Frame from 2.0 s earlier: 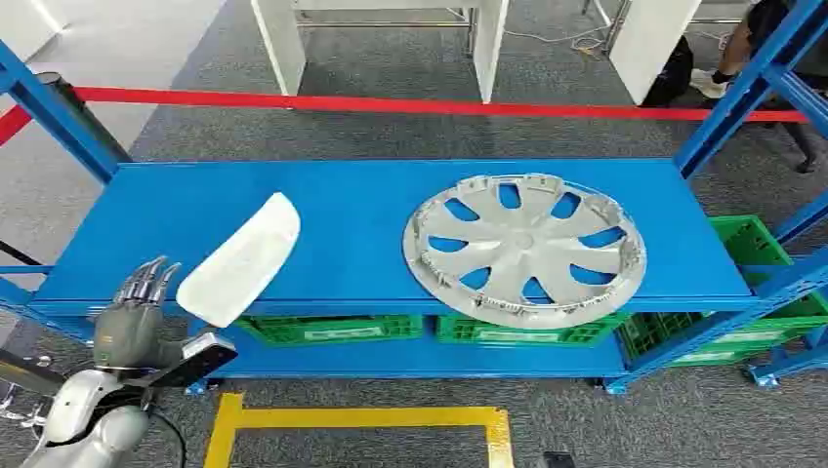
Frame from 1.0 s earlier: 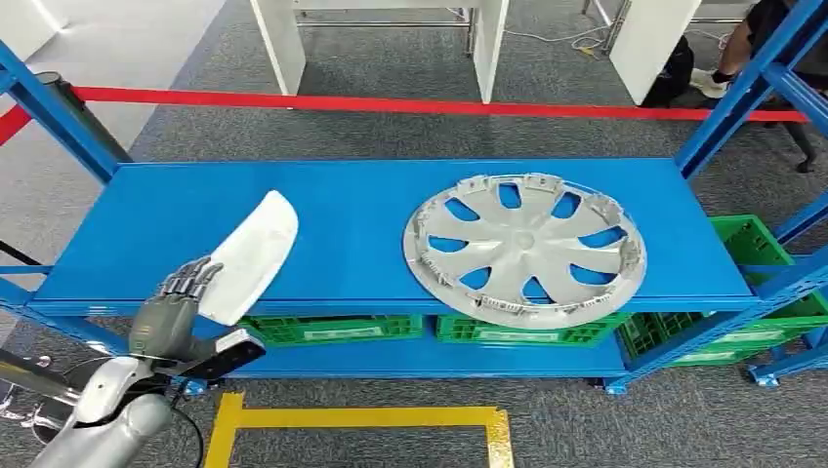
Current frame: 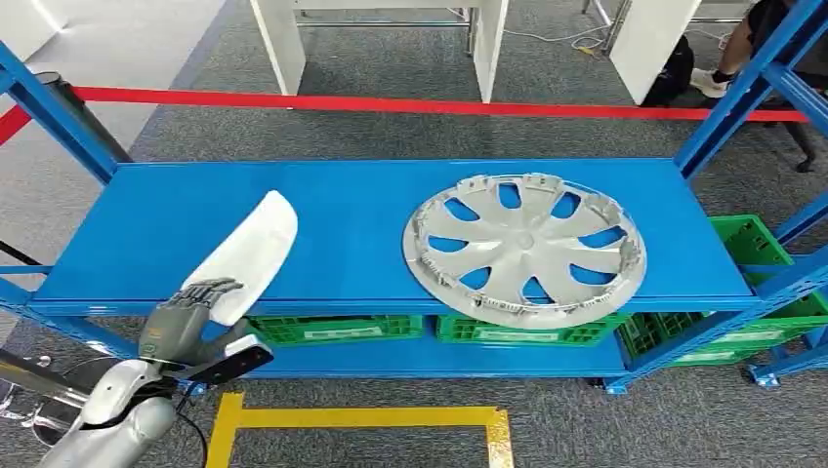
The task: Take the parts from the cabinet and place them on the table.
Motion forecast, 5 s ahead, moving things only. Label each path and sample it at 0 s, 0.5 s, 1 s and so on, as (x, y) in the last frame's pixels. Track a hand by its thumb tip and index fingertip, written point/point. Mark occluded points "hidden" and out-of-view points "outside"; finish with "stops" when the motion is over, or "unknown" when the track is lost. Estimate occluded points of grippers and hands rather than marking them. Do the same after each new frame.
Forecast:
white curved plastic cover: (239, 259) (225, 246) (211, 233) (193, 219) (172, 205) (164, 201) (168, 205) (181, 209) (176, 216) (176, 222) (167, 229)
left robot hand: (242, 319)/(242, 286) (231, 306)/(228, 279) (220, 293)/(214, 273) (205, 284)/(197, 268) (187, 278)/(178, 263) (182, 276)/(171, 260) (187, 276)/(174, 260) (197, 279)/(188, 263) (193, 283)/(184, 269) (195, 285)/(184, 273) (187, 291)/(175, 279)

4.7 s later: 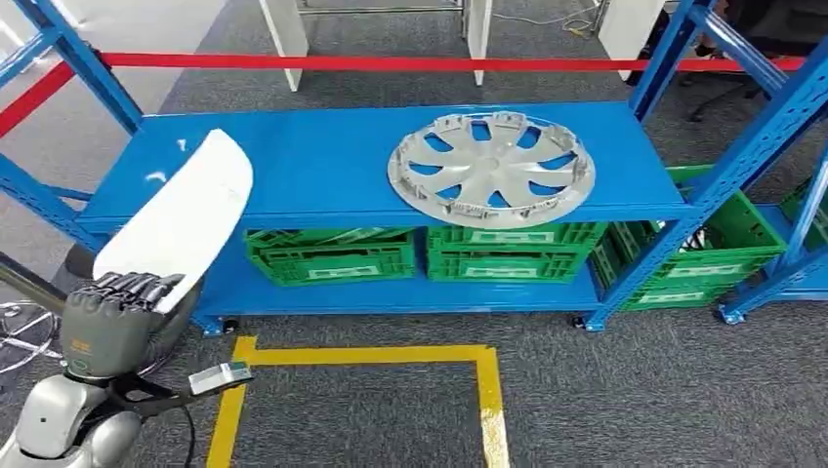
white curved plastic cover: (176, 225) (161, 231) (154, 229) (152, 223) (148, 227) (149, 233) (151, 233) (146, 233) stops
left robot hand: (195, 286)/(184, 275) (181, 294)/(169, 282) (173, 294)/(160, 280) (168, 288)/(155, 273) (162, 293)/(148, 276) (163, 299)/(147, 281) (165, 299)/(148, 281) (159, 300)/(143, 282) stops

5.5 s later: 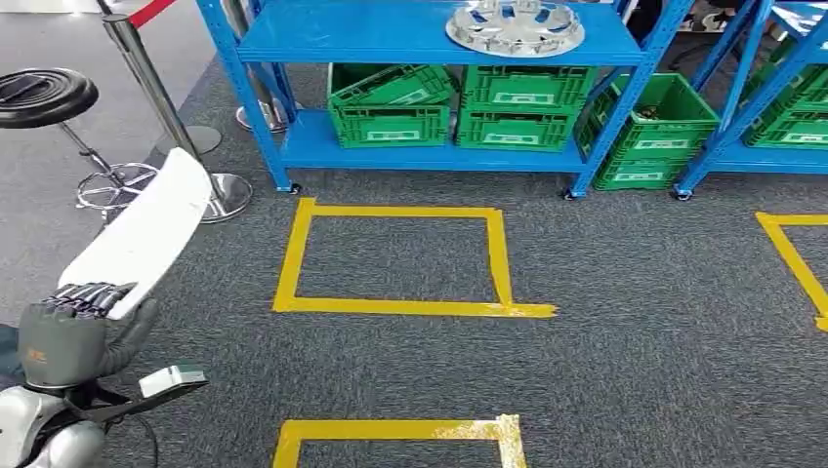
white curved plastic cover: (140, 238) (137, 238) (134, 239) (131, 241) (121, 235) (120, 233) stops
left robot hand: (151, 301)/(136, 284) (149, 302)/(134, 286) (147, 304)/(131, 287) (143, 306)/(127, 290) (134, 300)/(119, 285) (133, 299)/(117, 283) (133, 299)/(117, 283) (133, 299)/(117, 283) (135, 292)/(121, 277) stops
human hand on the right: outside outside outside outside (101, 151)/(81, 146) (176, 140)/(159, 134) (269, 126)/(255, 120) (363, 111)/(352, 105) (474, 110)/(465, 102) (557, 119)/(551, 110) outside

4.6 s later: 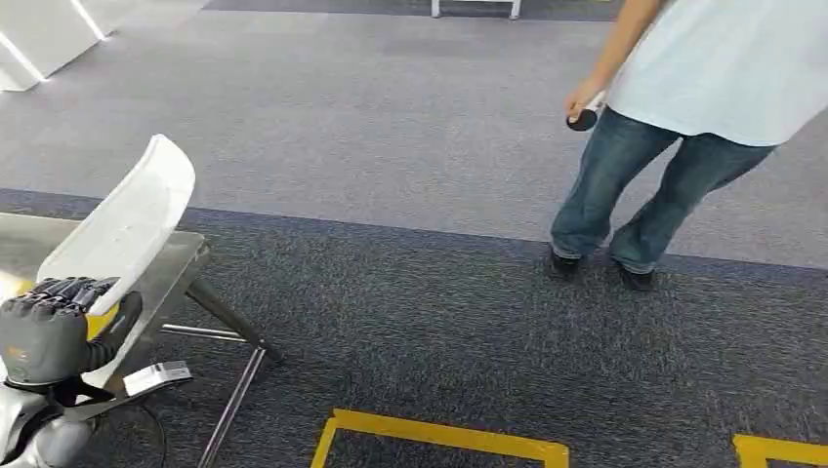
white curved plastic cover: (120, 228) (119, 227) (118, 226) (116, 225) (118, 226) (119, 222) (126, 221) (130, 216) (145, 210) (190, 202) (212, 200)
left robot hand: (133, 293)/(119, 278) (133, 292)/(118, 276) (132, 291)/(117, 275) (132, 290)/(116, 273) (131, 291)/(115, 274) (133, 284)/(116, 269) (137, 286)/(123, 269) (142, 278)/(128, 261) (157, 273)/(147, 256) (197, 261)/(194, 244) (220, 247)/(224, 230)

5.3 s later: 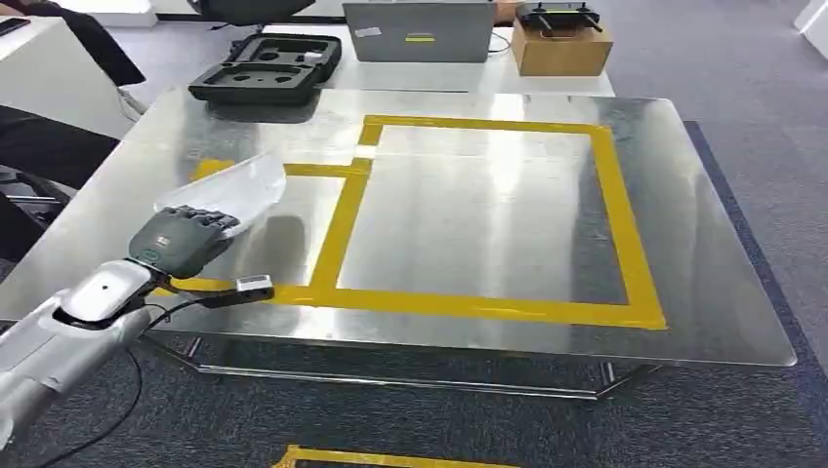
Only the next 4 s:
white curved plastic cover: (221, 199) (226, 213) (229, 214) (229, 212) (229, 211) (228, 209) (229, 200) (232, 187) (234, 177)
left robot hand: (232, 238)/(239, 221) (235, 249)/(250, 225) (231, 263)/(260, 212) (250, 270)/(262, 209) (270, 269)/(269, 200) (287, 267)/(279, 192) (294, 266)/(286, 190) stops

